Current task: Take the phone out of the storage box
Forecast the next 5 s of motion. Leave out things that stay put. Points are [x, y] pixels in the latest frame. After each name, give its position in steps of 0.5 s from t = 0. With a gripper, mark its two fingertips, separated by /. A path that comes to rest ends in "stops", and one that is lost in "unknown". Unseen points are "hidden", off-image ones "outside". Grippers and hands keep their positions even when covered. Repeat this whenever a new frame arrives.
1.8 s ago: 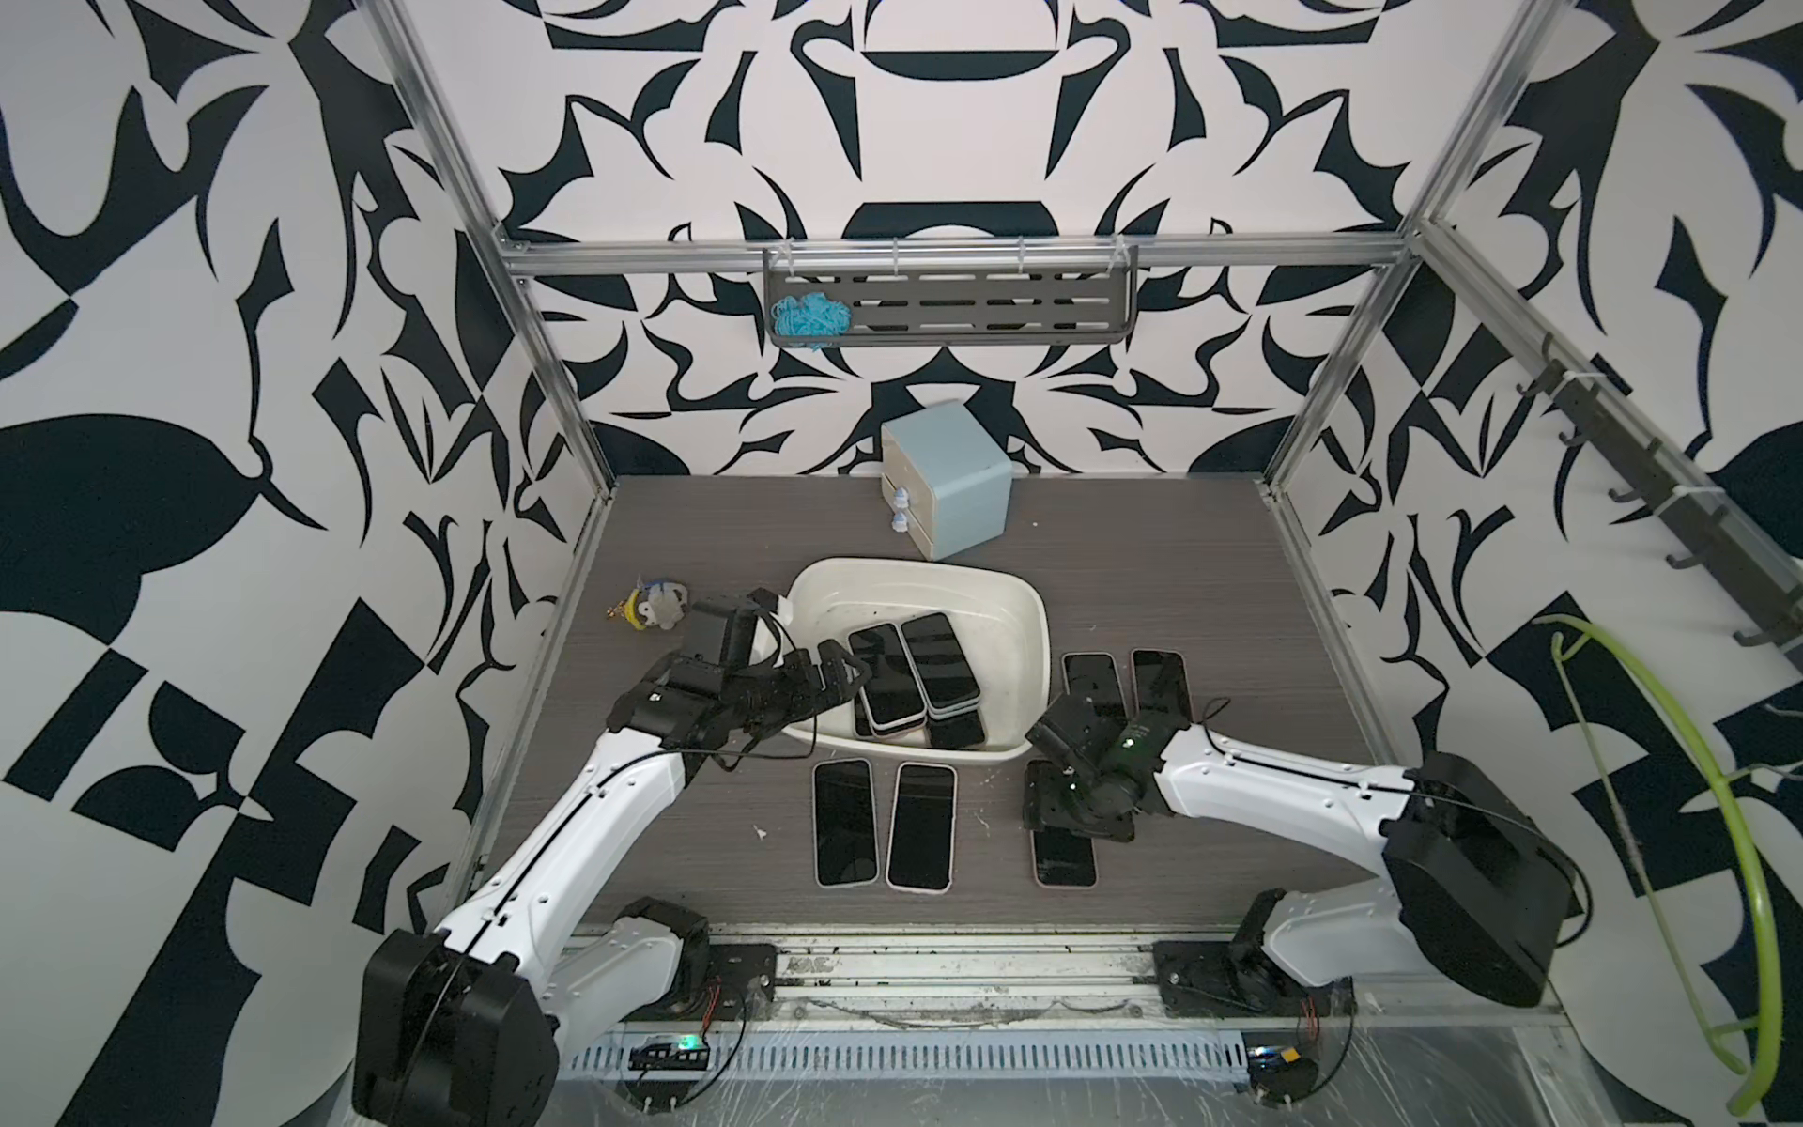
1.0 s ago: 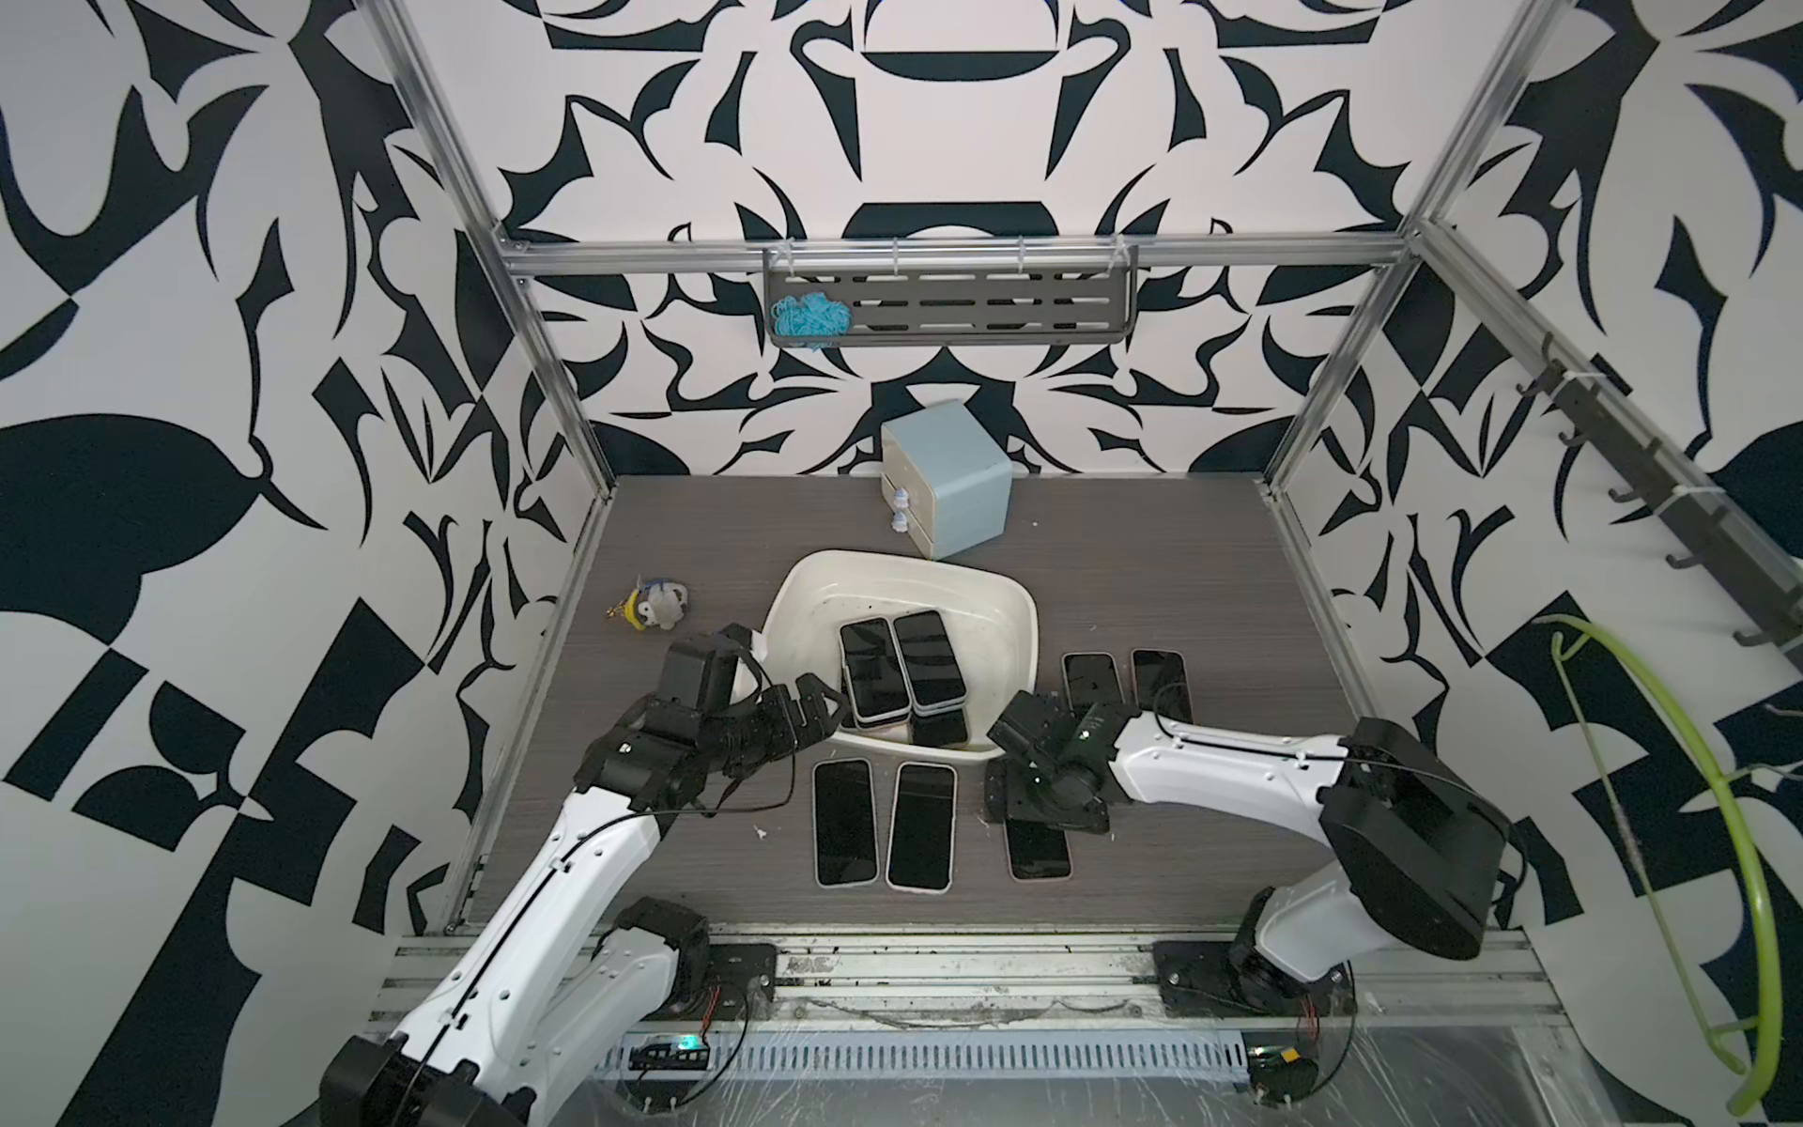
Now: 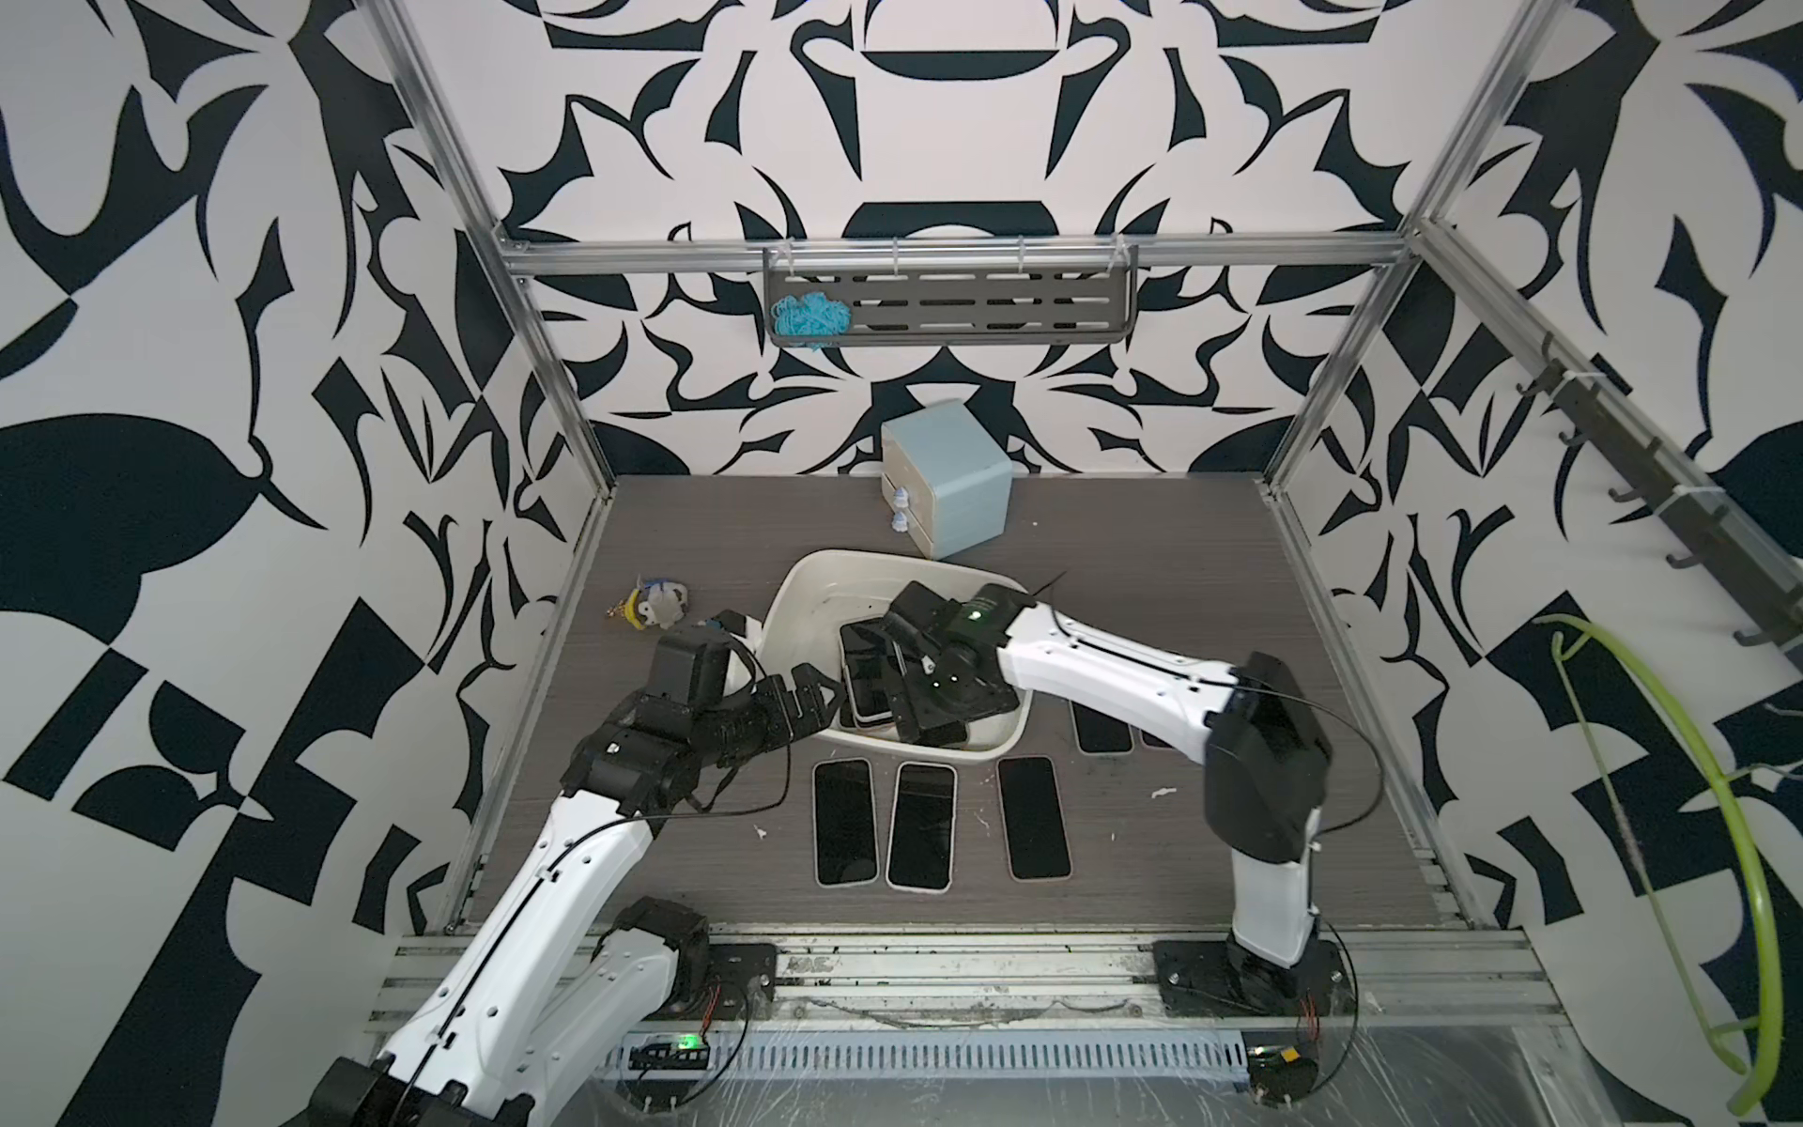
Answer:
black phone: [1034, 817] [1034, 817] [1034, 817] [1034, 817] [1034, 817] [1034, 817] [1034, 817] [1034, 817] [1031, 817] [1008, 822] [989, 826]
black phone with pale rim: [927, 659] [932, 654] [935, 650] [933, 647] [938, 640] [947, 624] [1024, 655] [1110, 752] [1104, 823] [1086, 827] [1071, 831]
black phone with white rim: [873, 671] [868, 657] [858, 645] [842, 637] stops
robot's left gripper: [782, 718]/[841, 691] [776, 724]/[837, 701] [777, 710]/[839, 688] [774, 718]/[837, 695] [773, 718]/[836, 694] [777, 722]/[839, 696] [797, 709]/[854, 681] [843, 693]/[898, 671] [838, 684]/[895, 662] [828, 688]/[885, 664] [820, 695]/[878, 667]
robot's right gripper: [908, 724]/[976, 706] [912, 695]/[974, 675] [921, 680]/[980, 661] [907, 654]/[961, 639] [910, 651]/[960, 638] [918, 619]/[968, 608] [971, 633]/[1026, 625] [1094, 781]/[1158, 784] [1067, 826]/[1129, 825] [1030, 830]/[1098, 824] [1032, 802]/[1105, 796]

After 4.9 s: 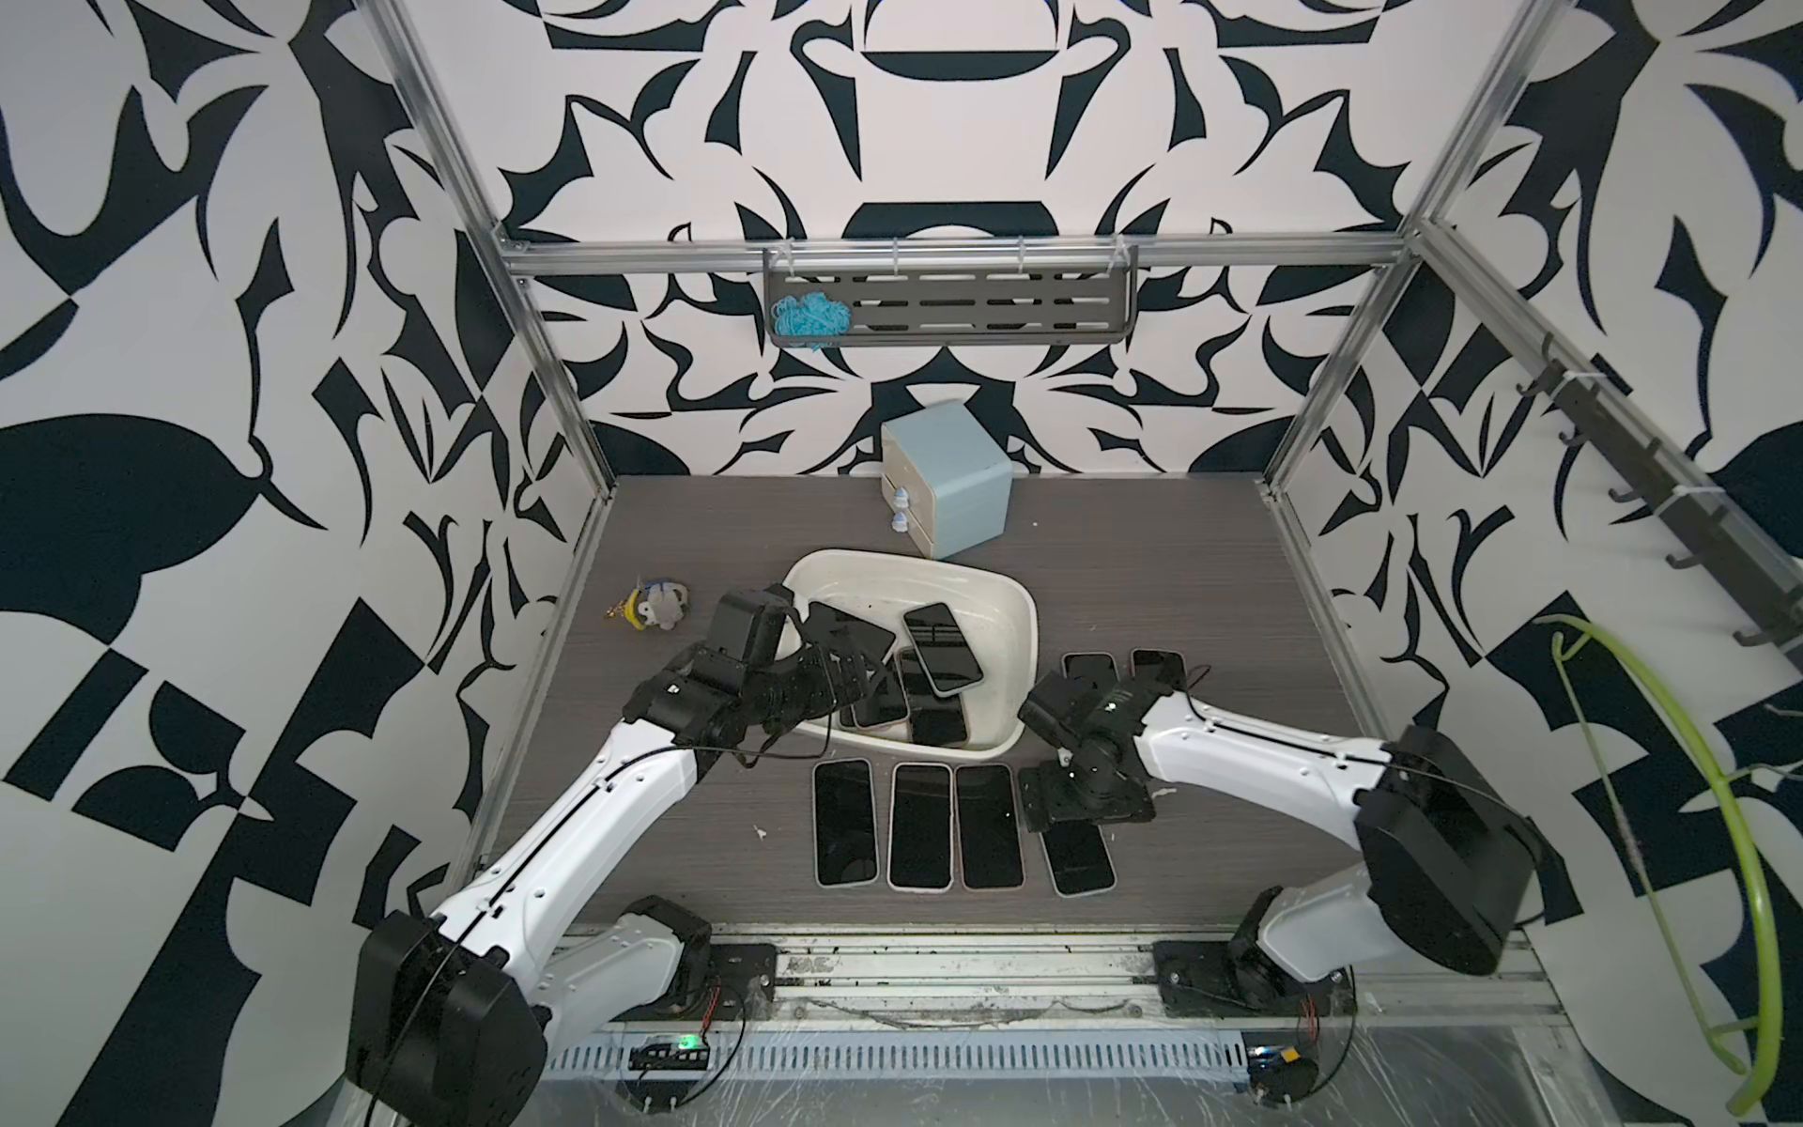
black phone with pale rim: [1071, 831] [1071, 831] [1071, 831] [1071, 831] [1071, 831] [1071, 831] [1071, 831] [1070, 831] [1058, 832] [1020, 834] [1020, 834]
black phone with pale rim: [944, 648] [944, 648] [944, 648] [944, 647] [953, 629] [1024, 642] [1135, 754] [1147, 811] [1129, 832] [1101, 837] [1101, 837]
robot's left gripper: [822, 695]/[880, 669] [821, 698]/[876, 665] [808, 709]/[865, 678] [802, 720]/[861, 690] [800, 723]/[859, 693] [838, 713]/[893, 685] [883, 698]/[938, 675] [884, 709]/[939, 687] [864, 699]/[921, 679] [849, 713]/[909, 693] [793, 703]/[849, 669]
robot's right gripper: [1034, 819]/[1107, 814] [958, 703]/[1024, 688] [923, 670]/[980, 653] [912, 652]/[960, 639] [920, 639]/[965, 627] [988, 618]/[1040, 612] [1108, 773]/[1168, 777] [1116, 818]/[1177, 820] [1085, 830]/[1143, 824] [1051, 821]/[1125, 816] [929, 681]/[992, 667]

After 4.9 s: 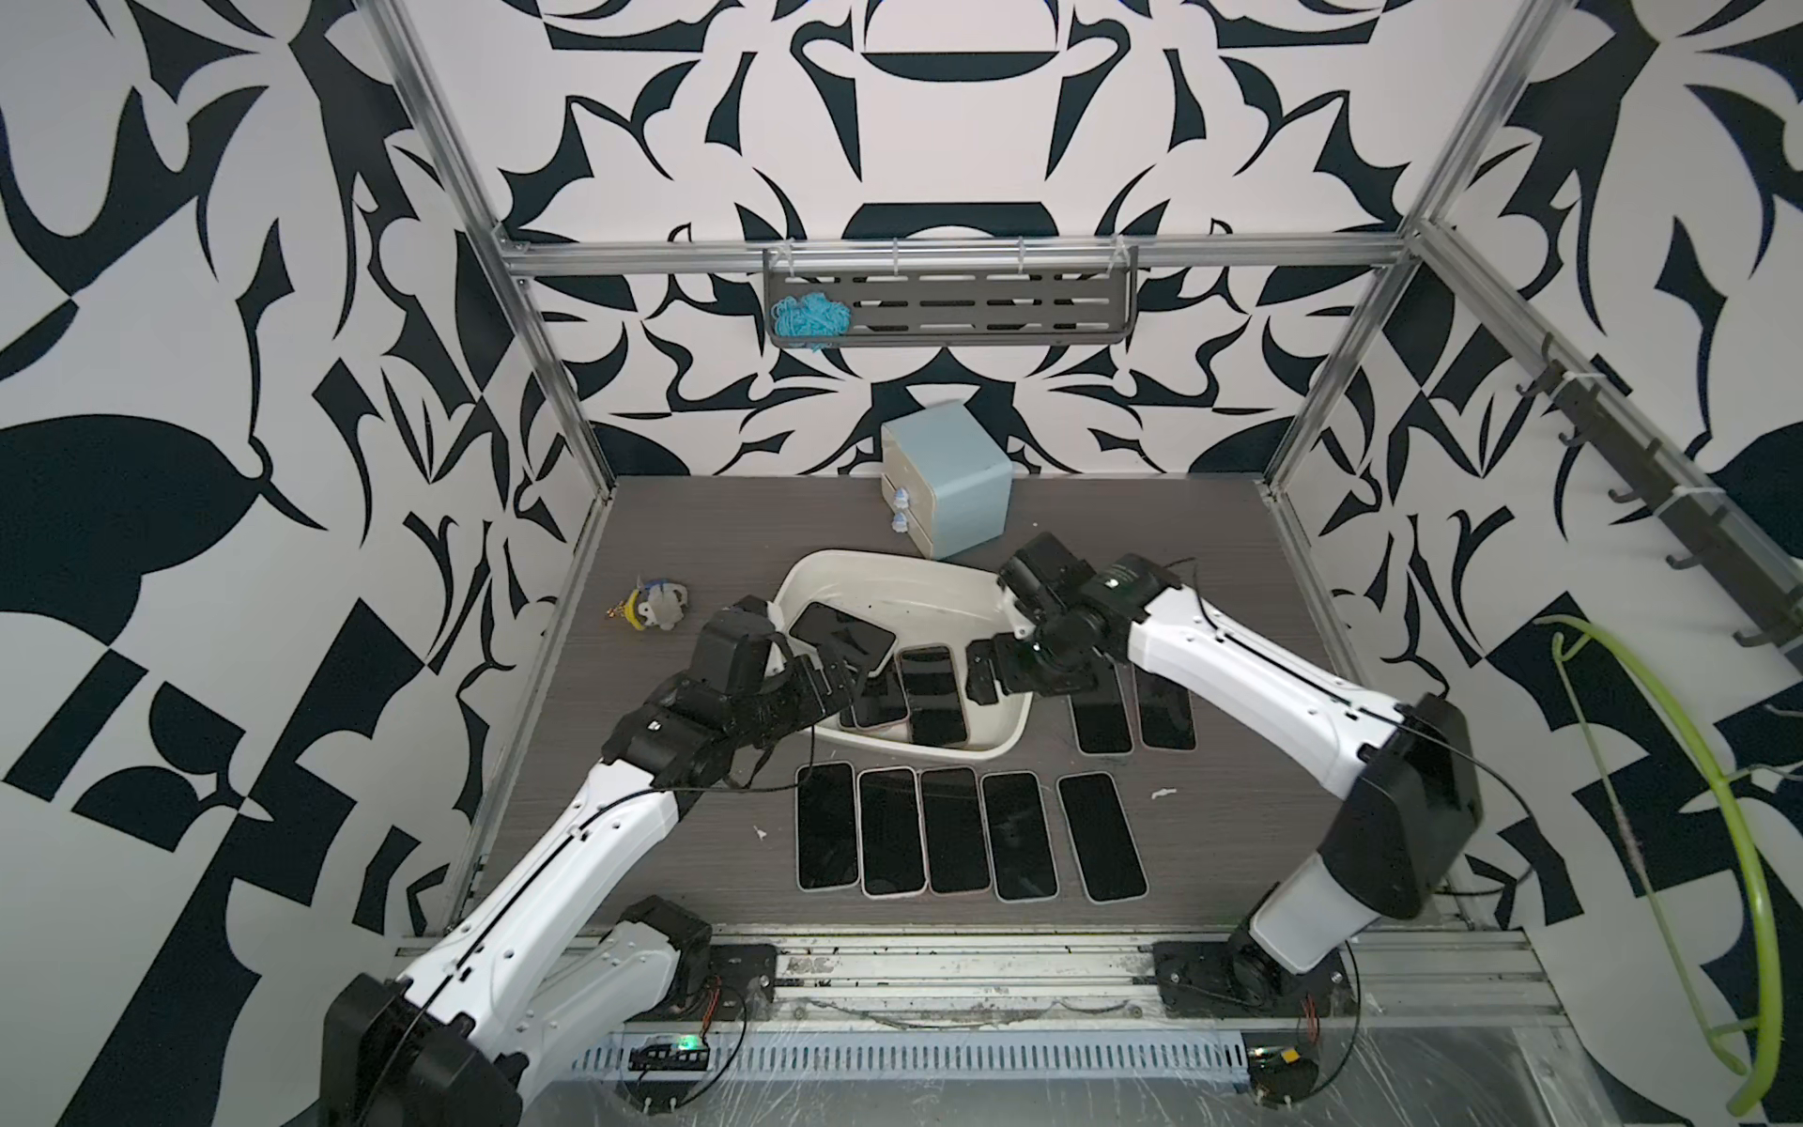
black phone with white rim: [845, 637] [842, 637] [839, 637] [840, 635] [880, 623] [994, 597] [1194, 655] [1236, 679] [1220, 680] [1199, 698] [1194, 702]
black phone: [1163, 699] [1163, 699] [1163, 699] [1163, 699] [1163, 699] [1163, 699] [1163, 699] [1163, 699] [1154, 700] [1131, 704] [1127, 704]
robot's left gripper: [805, 700]/[863, 669] [763, 731]/[818, 692] [744, 748]/[803, 707] [742, 743]/[804, 704] [752, 740]/[811, 700] [791, 722]/[850, 686] [844, 690]/[901, 660] [850, 674]/[906, 647] [841, 669]/[896, 638] [839, 672]/[894, 641] [827, 675]/[884, 645]
robot's right gripper: [966, 692]/[1033, 685] [856, 682]/[902, 645] [848, 671]/[889, 628] [824, 663]/[861, 621] [831, 650]/[866, 618] [927, 591]/[975, 571] [1183, 671]/[1242, 681] [1209, 701]/[1266, 696] [1178, 696]/[1231, 681] [1161, 708]/[1218, 696] [1166, 701]/[1235, 691]

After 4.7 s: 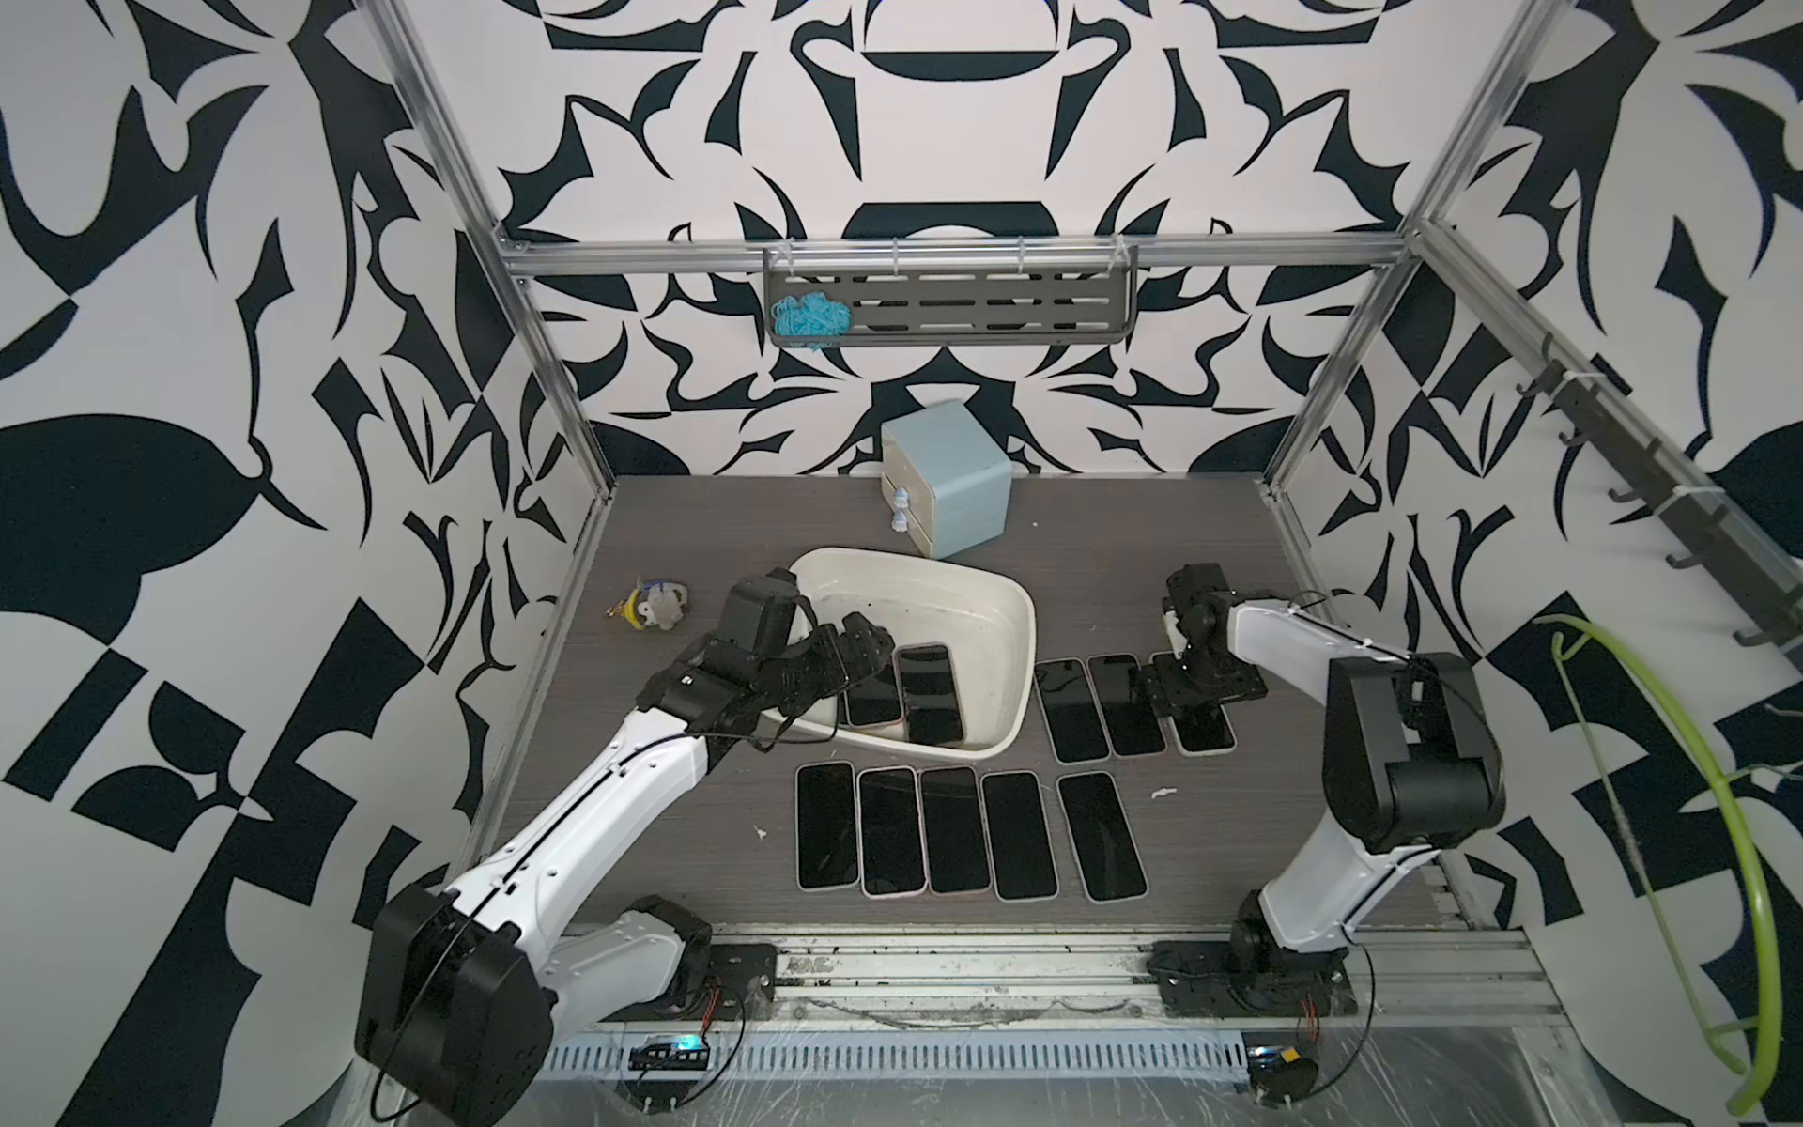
black phone with pink rim: [870, 676] [870, 676] [870, 676] [870, 676] [870, 676] [869, 676] [864, 676] [866, 637] [809, 650] [749, 731] [740, 805]
robot's left gripper: [834, 674]/[889, 642] [827, 672]/[888, 647] [833, 676]/[899, 657] [834, 667]/[897, 658] [836, 671]/[896, 664] [837, 675]/[896, 670] [834, 680]/[886, 679] [836, 649]/[889, 647] [804, 610]/[864, 604] [701, 724]/[769, 710] [710, 801]/[773, 777]
robot's right gripper: [1163, 707]/[1227, 696] [1169, 648]/[1242, 646] [1022, 613]/[1089, 605] [1026, 645]/[1091, 639] [1031, 660]/[1097, 652] [1034, 669]/[1099, 660] [1037, 666]/[1103, 658] [1037, 666]/[1103, 657] [1012, 645]/[1074, 641] [967, 630]/[1025, 626] [967, 629]/[1025, 624]

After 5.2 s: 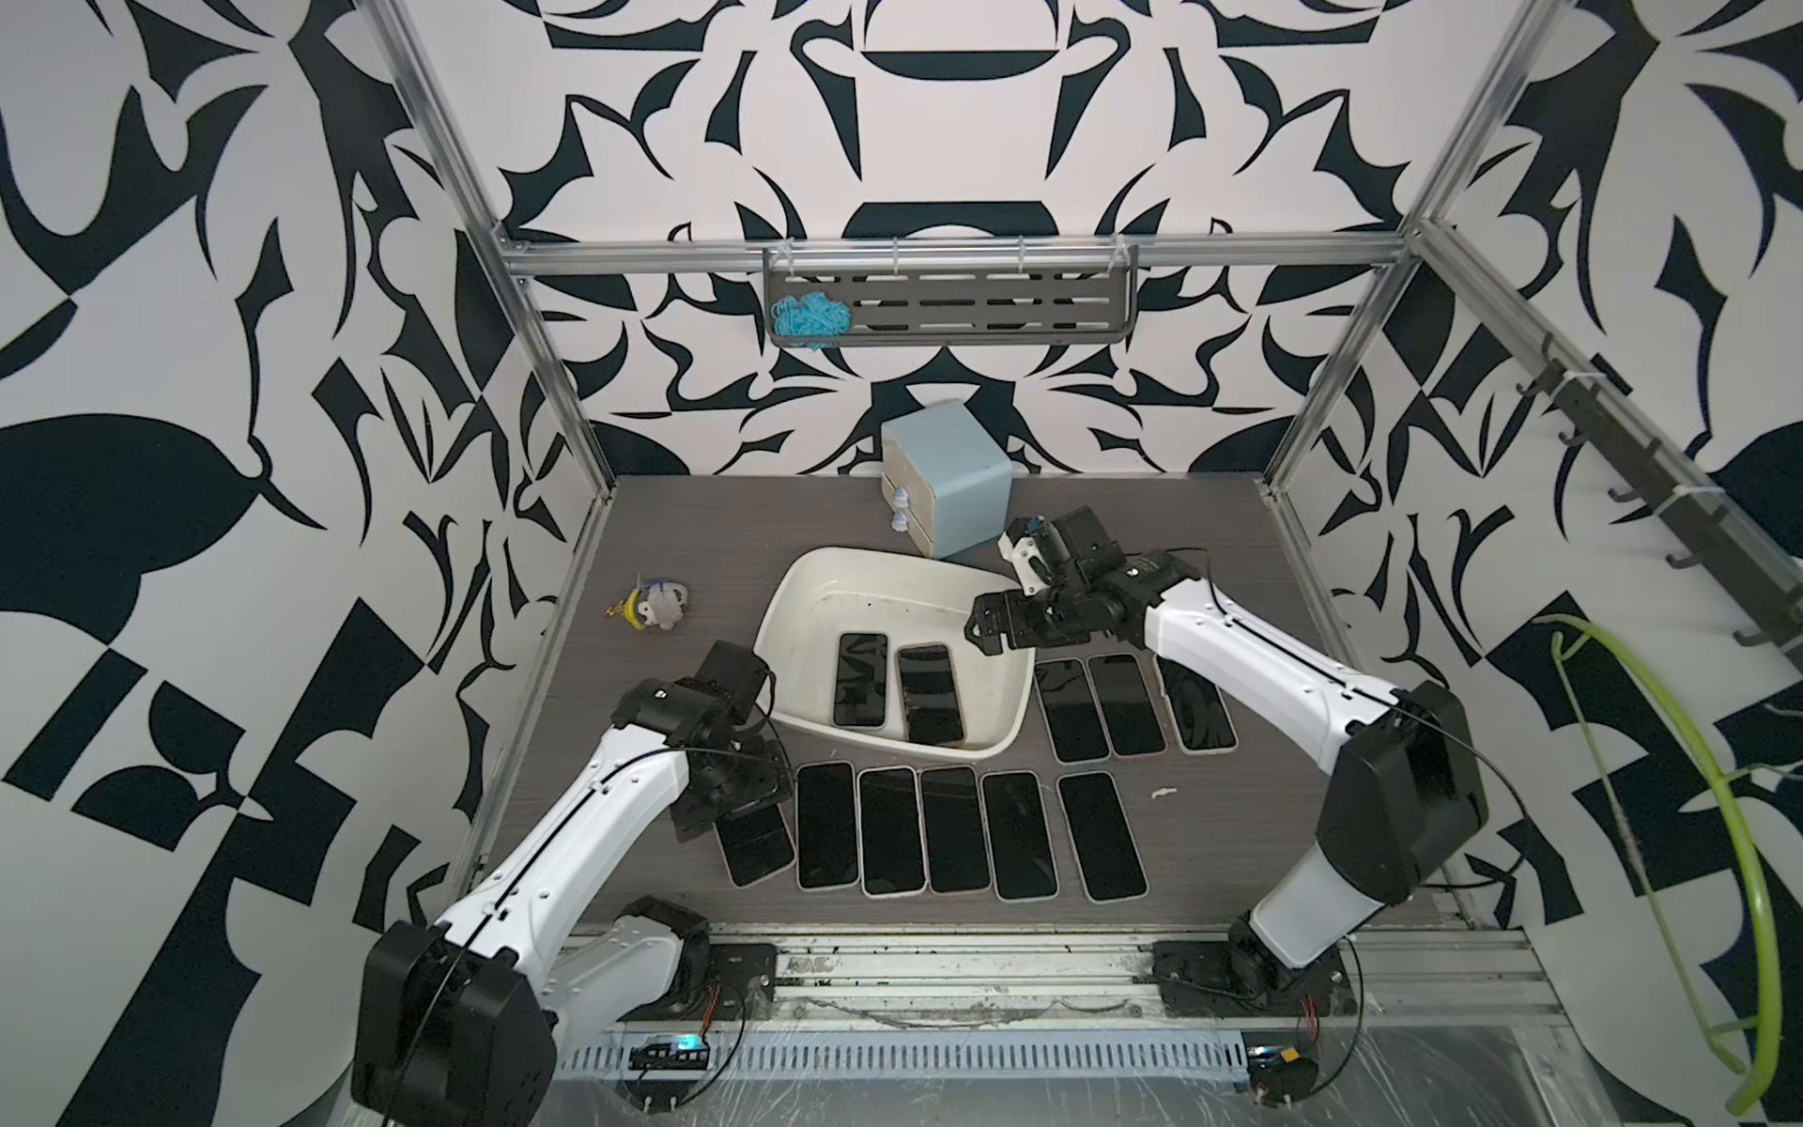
black phone with pink rim: [747, 826] [755, 803] [758, 795] stops
glossy black phone: [930, 693] [930, 693] [930, 693] [923, 682] [916, 671] [916, 671] [916, 671] [916, 671] [916, 671] [918, 668] [1020, 622]
robot's left gripper: [716, 819]/[777, 794] [728, 789]/[790, 773] [729, 793]/[791, 783] [724, 765]/[785, 766] [723, 768]/[791, 775] [720, 746]/[796, 748] [739, 736]/[815, 721] [738, 726]/[814, 710] [741, 731]/[817, 716] [745, 737]/[819, 720] [765, 706]/[834, 688]
robot's right gripper: [969, 634]/[1028, 628] [986, 667]/[1044, 660] [980, 647]/[1038, 640] [968, 636]/[1026, 632] [986, 628]/[1047, 620] [946, 643]/[1006, 631] [891, 664]/[949, 644] [886, 670]/[942, 650] [888, 671]/[941, 651] [892, 667]/[940, 643] [916, 571]/[968, 556]

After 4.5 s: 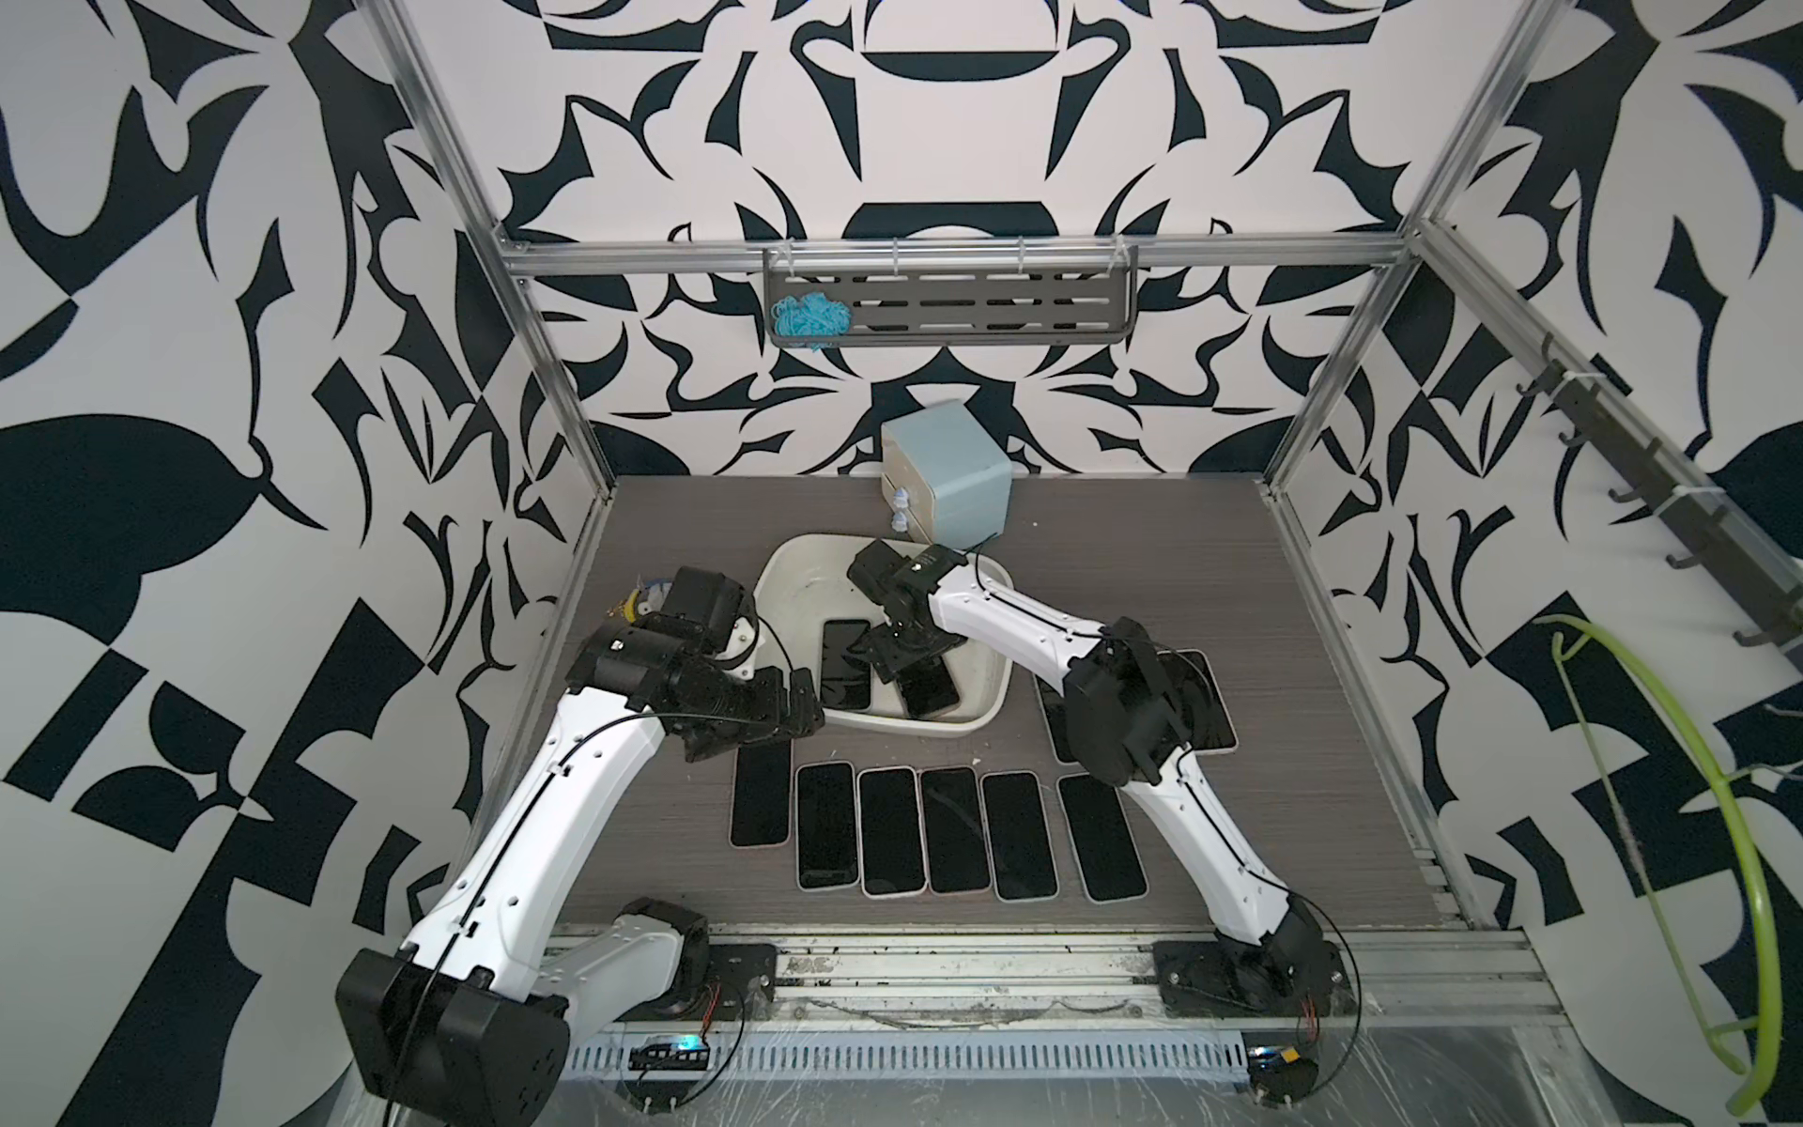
glossy black phone: [918, 668] [1020, 622] [1138, 605] [1180, 686] [1194, 704] [1194, 704] [1194, 704] [1194, 704] [1194, 704] [1200, 716] [1197, 766]
robot's left gripper: [745, 737]/[819, 720] [765, 706]/[834, 688] [792, 689]/[857, 671] [807, 672]/[869, 655] [813, 677]/[874, 660] [804, 704]/[866, 690] [798, 712]/[861, 699] [795, 717]/[859, 704] [788, 720]/[853, 708] [786, 716]/[851, 702] [806, 710]/[867, 694]
robot's right gripper: [892, 667]/[940, 643] [915, 571]/[968, 556] [1118, 588]/[1177, 594] [1143, 719]/[1203, 724] [1162, 702]/[1237, 716] [1145, 674]/[1213, 676] [1148, 682]/[1214, 683] [1147, 680]/[1212, 685] [1154, 680]/[1212, 685] [1160, 681]/[1218, 690] [1160, 719]/[1220, 737]

